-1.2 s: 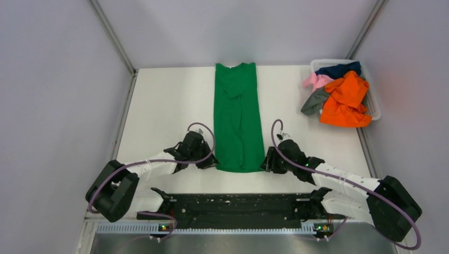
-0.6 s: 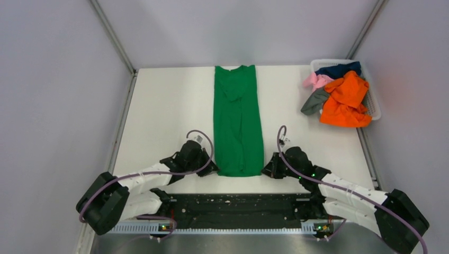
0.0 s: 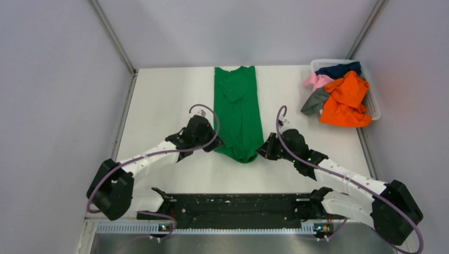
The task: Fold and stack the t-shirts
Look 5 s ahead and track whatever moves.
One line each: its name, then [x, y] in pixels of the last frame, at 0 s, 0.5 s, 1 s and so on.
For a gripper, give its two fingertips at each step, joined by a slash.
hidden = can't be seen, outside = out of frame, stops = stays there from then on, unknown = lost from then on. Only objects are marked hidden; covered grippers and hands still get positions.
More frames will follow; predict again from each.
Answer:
green t-shirt: [237, 114] [237, 103] [236, 100] [236, 100] [236, 100] [236, 100] [237, 107] [239, 136] [238, 138] [236, 132] [239, 129]
robot's left gripper: [224, 143]/[224, 143] [220, 107]/[220, 107] [220, 99]/[220, 98] [208, 110]/[222, 101] [212, 130]/[219, 126] [216, 130]/[217, 129] [216, 135]/[216, 135] [213, 162]/[213, 162] [209, 141]/[209, 141] [212, 108]/[212, 108] [221, 101]/[221, 101]
robot's right gripper: [257, 149]/[257, 149] [256, 107]/[256, 107] [255, 100]/[255, 100] [251, 104]/[265, 108] [253, 126]/[263, 129] [254, 129]/[261, 131] [255, 136]/[256, 136] [254, 167]/[254, 167] [256, 150]/[256, 150] [261, 127]/[262, 127] [264, 121]/[264, 121]

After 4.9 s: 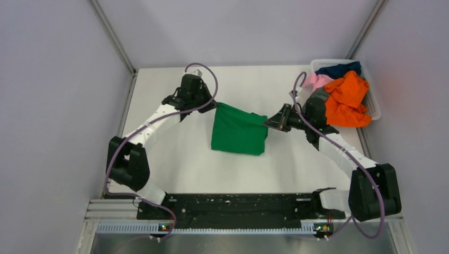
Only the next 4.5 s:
green t-shirt: [239, 131] [240, 124] [241, 123] [242, 124] [245, 127] [211, 112] [174, 96] [164, 93] [159, 93] [159, 93]
robot's left gripper: [218, 105]/[218, 105] [223, 98]/[223, 98] [213, 103]/[228, 95] [215, 122]/[230, 116] [227, 124]/[228, 123] [194, 108]/[194, 108] [154, 93]/[154, 93] [131, 83]/[147, 78] [166, 108]/[184, 101] [188, 139]/[205, 135]
robot's right gripper: [263, 123]/[263, 123] [262, 112]/[262, 112] [260, 100]/[272, 105] [242, 138]/[252, 140] [248, 137]/[260, 139] [277, 125]/[295, 127] [282, 127]/[302, 129] [282, 128]/[302, 130] [285, 132]/[305, 136] [286, 133]/[306, 138]

